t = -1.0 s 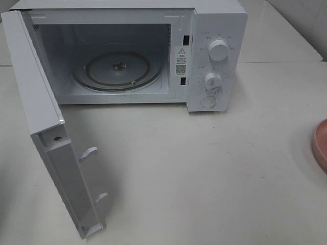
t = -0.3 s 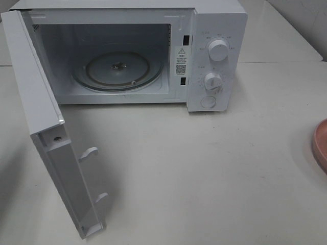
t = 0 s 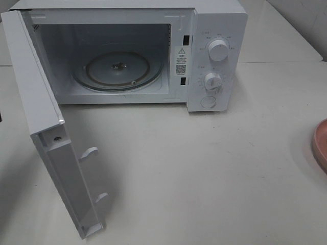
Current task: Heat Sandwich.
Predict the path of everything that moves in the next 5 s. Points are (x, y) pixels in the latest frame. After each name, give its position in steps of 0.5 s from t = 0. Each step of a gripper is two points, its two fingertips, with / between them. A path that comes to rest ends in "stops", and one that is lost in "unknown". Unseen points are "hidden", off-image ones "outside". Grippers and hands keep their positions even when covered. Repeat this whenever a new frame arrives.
white microwave door: (50, 115) (78, 101) (91, 86) (104, 71) (107, 67) (107, 65) stops
black robot gripper: outside (54, 125)/(52, 95) (98, 108)/(91, 81) (142, 92)/(130, 68) (169, 79)/(153, 58) (184, 74)/(167, 55) (191, 73)/(172, 54) (191, 82)/(173, 63) (190, 111)/(174, 90) (169, 146)/(162, 122) (102, 153)/(98, 133)

